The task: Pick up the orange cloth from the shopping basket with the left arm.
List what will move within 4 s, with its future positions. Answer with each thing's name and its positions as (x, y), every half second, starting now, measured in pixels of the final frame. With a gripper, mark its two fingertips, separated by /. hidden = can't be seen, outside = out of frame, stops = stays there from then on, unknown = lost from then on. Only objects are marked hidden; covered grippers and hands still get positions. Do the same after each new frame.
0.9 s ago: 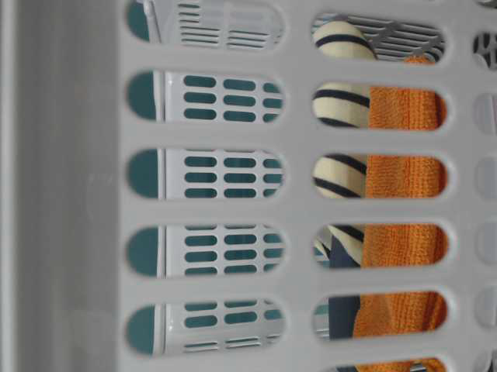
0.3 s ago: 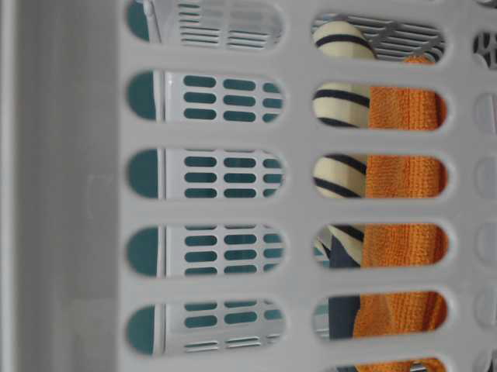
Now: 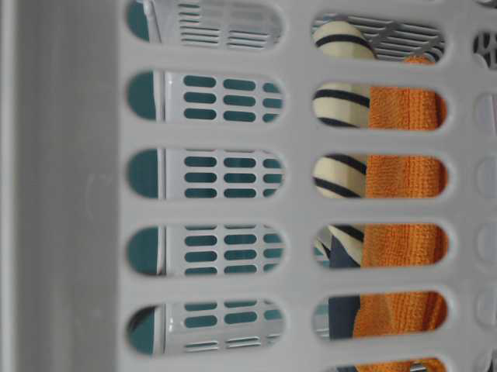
orange cloth: (404, 223) (404, 223) (404, 223) (403, 228) (275, 219) hidden hidden hidden hidden
black robot gripper: (169, 279)/(179, 293) (281, 208)/(291, 217) (381, 192)/(378, 215) (424, 189)/(419, 210) (303, 187)/(297, 208) outside outside outside outside

